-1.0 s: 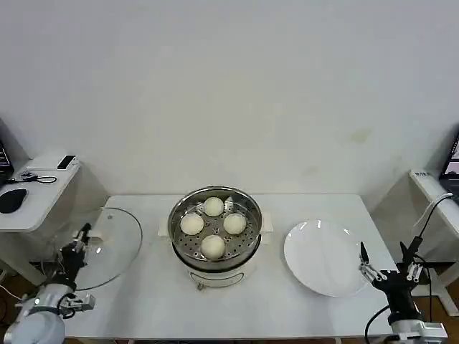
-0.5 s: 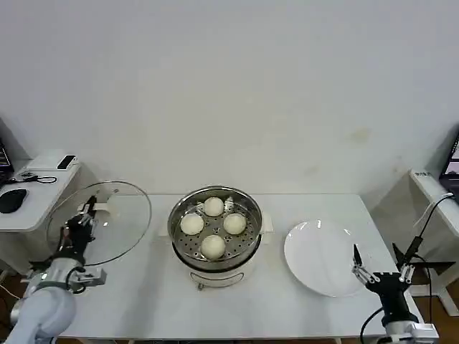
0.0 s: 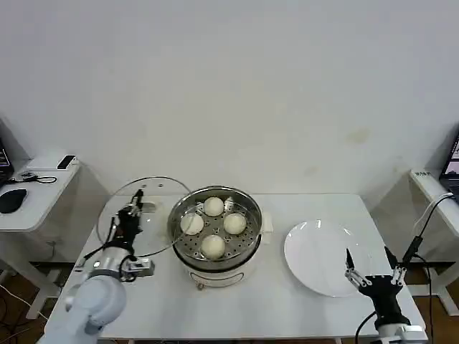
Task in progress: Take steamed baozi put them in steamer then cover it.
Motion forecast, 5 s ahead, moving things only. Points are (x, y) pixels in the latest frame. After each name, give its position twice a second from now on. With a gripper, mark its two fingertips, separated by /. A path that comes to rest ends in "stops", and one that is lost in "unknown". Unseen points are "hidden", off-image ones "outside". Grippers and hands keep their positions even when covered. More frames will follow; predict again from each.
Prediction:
glass lid with white handle: (146, 217) (179, 216) (205, 215) (211, 219) (214, 221) stops
robot's left gripper: (144, 193)/(144, 193) (179, 194)/(179, 194) (206, 192)/(206, 192) (216, 196)/(216, 196) (218, 200)/(218, 200) (220, 192)/(222, 210) (215, 193)/(218, 211) (206, 200)/(212, 219) (147, 217)/(170, 231) (101, 249)/(133, 251) (98, 268)/(130, 267)
robot's right gripper: (352, 245)/(384, 244) (334, 248)/(365, 245) (326, 249)/(357, 245) (321, 249)/(351, 245) (317, 249)/(346, 246) (314, 250)/(344, 246) (312, 250)/(341, 246) (314, 253)/(342, 249) (313, 255)/(341, 251) (301, 269)/(328, 263) (295, 282)/(321, 275)

